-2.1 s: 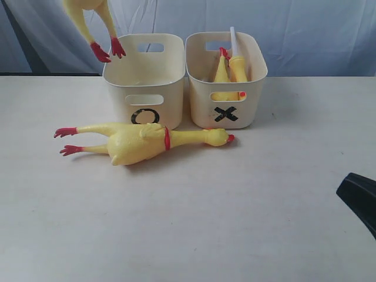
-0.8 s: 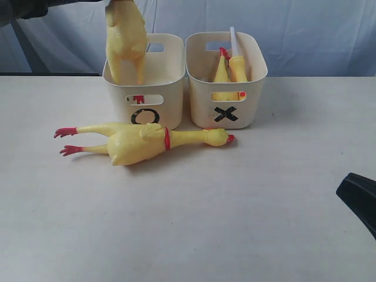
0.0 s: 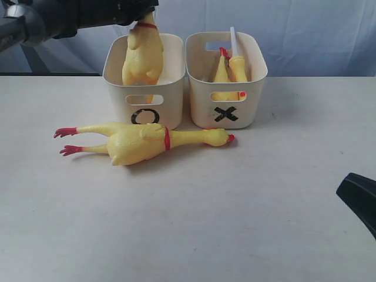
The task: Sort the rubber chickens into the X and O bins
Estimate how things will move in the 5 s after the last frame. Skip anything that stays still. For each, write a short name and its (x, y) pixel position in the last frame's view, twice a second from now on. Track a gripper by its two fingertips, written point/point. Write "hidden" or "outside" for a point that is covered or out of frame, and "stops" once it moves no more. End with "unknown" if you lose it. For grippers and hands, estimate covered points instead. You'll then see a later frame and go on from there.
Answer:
robot's left gripper: (147, 5)/(154, 3) (148, 11)/(157, 8) (146, 11)/(159, 7) (146, 0)/(160, 0) (148, 17)/(152, 20) (135, 61)/(135, 61) (130, 68)/(131, 69) (163, 94)/(163, 95) (198, 124)/(199, 128) (205, 138)/(209, 164) (203, 127)/(207, 151)

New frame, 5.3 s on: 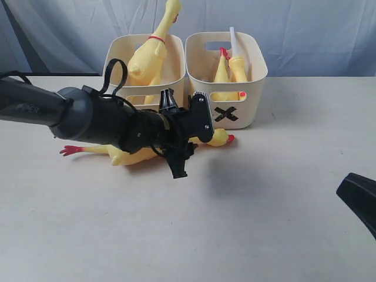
yellow rubber chicken: (142, 141) (142, 141) (142, 141) (141, 142) (132, 156) (108, 149) (65, 111) (20, 62) (38, 28) (71, 11) (94, 16)
robot's left gripper: (193, 125)/(197, 148) (199, 131)/(202, 153) (193, 132)/(197, 152) (192, 140)/(194, 152) (190, 154)/(192, 166) (177, 147)/(181, 160) (123, 68)/(132, 80) outside outside outside outside

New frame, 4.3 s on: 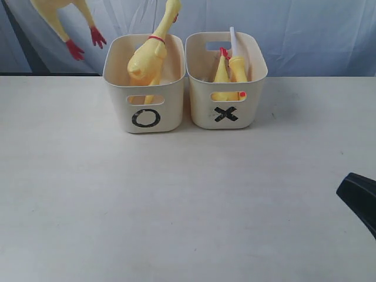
yellow rubber chicken: (62, 8) (85, 14) (108, 20) (131, 35) (142, 54) (142, 60) (140, 63) (134, 63) (128, 63) stops
robot's left gripper: outside outside outside outside outside (130, 14)/(135, 9) (128, 19)/(141, 7) (121, 31)/(140, 24) (93, 19)/(117, 20) (81, 7)/(108, 9) (83, 2)/(109, 7)

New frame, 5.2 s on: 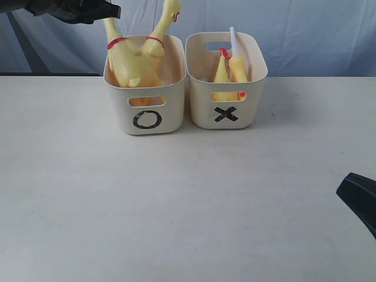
robot's left gripper: (81, 10)/(93, 12) (62, 32)/(62, 32) outside outside outside outside outside outside outside outside outside
robot's right gripper: (337, 181)/(337, 181) (337, 181)/(337, 181) (337, 181)/(337, 181) (337, 181)/(337, 181) (337, 181)/(337, 181) (370, 167)/(370, 167) outside outside outside outside outside

